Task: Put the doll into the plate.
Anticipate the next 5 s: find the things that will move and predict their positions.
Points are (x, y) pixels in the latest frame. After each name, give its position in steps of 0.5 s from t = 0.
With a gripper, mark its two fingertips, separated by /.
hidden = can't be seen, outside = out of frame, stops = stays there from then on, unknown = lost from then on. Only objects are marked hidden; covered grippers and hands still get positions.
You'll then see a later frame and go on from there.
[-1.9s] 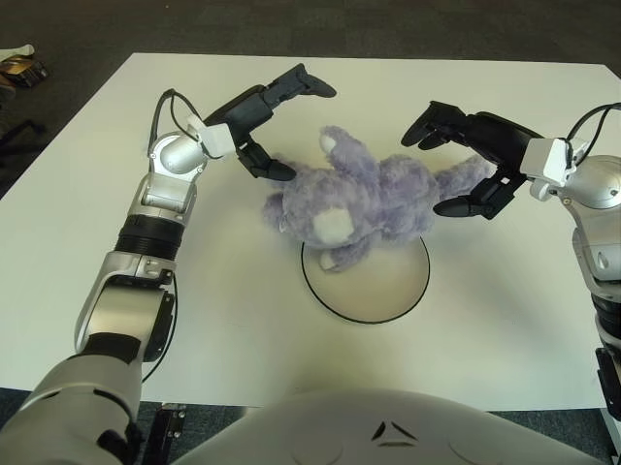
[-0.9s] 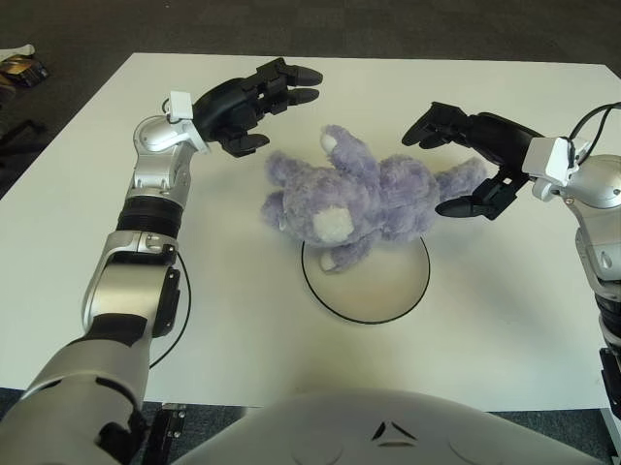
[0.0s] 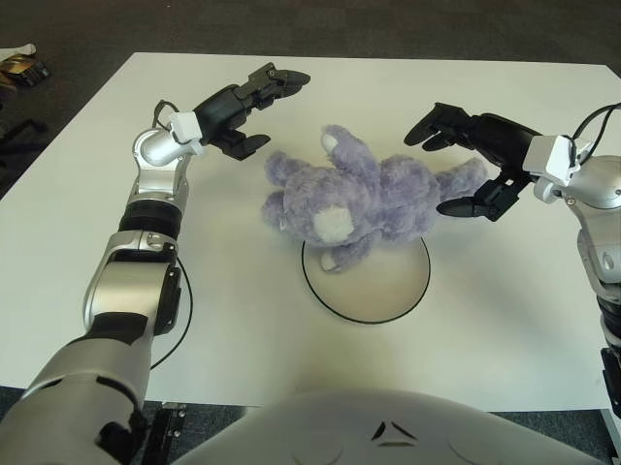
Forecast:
purple plush doll: (359, 198) (359, 198) (359, 198) (359, 198) (360, 198) (360, 200) (361, 205) (362, 210) stops
white plate with black rim: (365, 265) (365, 265) (365, 265) (365, 265) (365, 265) (366, 266) (370, 270) (374, 274) stops
left gripper: (270, 139)/(310, 78) (269, 136)/(310, 79) (272, 139)/(315, 82) (273, 154)/(323, 109) (270, 177)/(327, 141) (265, 193)/(330, 167) (260, 196)/(332, 177) (257, 198)/(333, 180) (255, 203)/(335, 180) (252, 207)/(337, 180) (260, 205)/(341, 175)

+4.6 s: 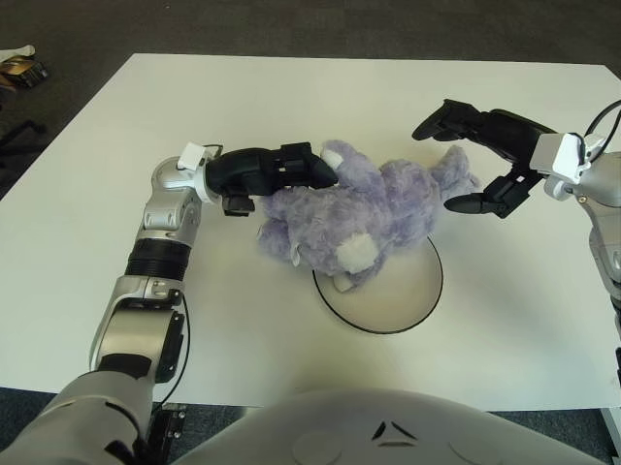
left gripper: (252, 208)/(338, 180) (266, 203)/(339, 170) (288, 184)/(328, 141) (288, 142)/(306, 109) (285, 121)/(292, 96) (280, 112)/(284, 97) (275, 113)/(278, 102) (271, 116)/(274, 107) (267, 119)/(269, 113) (266, 125)/(268, 119) (267, 133)/(268, 125)
right gripper: (444, 204)/(412, 137) (444, 202)/(415, 134) (441, 187)/(425, 118) (441, 162)/(444, 100) (449, 142)/(462, 94) (462, 125)/(477, 95) (471, 126)/(483, 106) (480, 131)/(486, 119) (488, 137)/(488, 132) (483, 145)/(482, 142) (475, 155)/(474, 151)

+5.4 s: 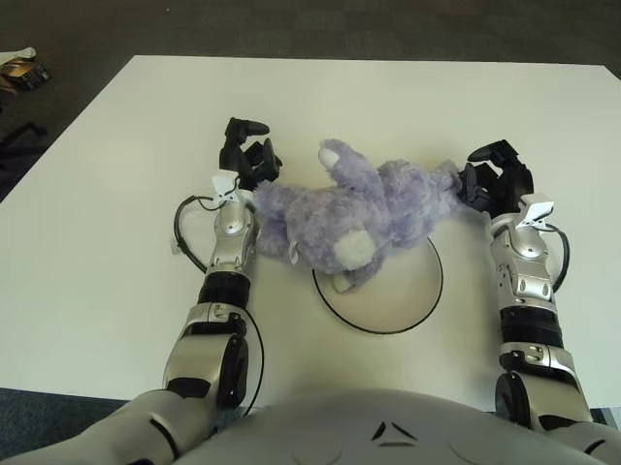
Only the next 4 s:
purple plush doll: (359, 213) (356, 221) (353, 225) stops
left gripper: (268, 139)/(269, 130) (266, 141)/(267, 130) (263, 141)/(263, 129) (262, 141)/(262, 130) (261, 141)/(261, 131) (263, 145)/(266, 136) (268, 150)/(272, 143) stops
right gripper: (469, 163)/(468, 159) (467, 170)/(467, 166) (467, 173)/(467, 170) stops

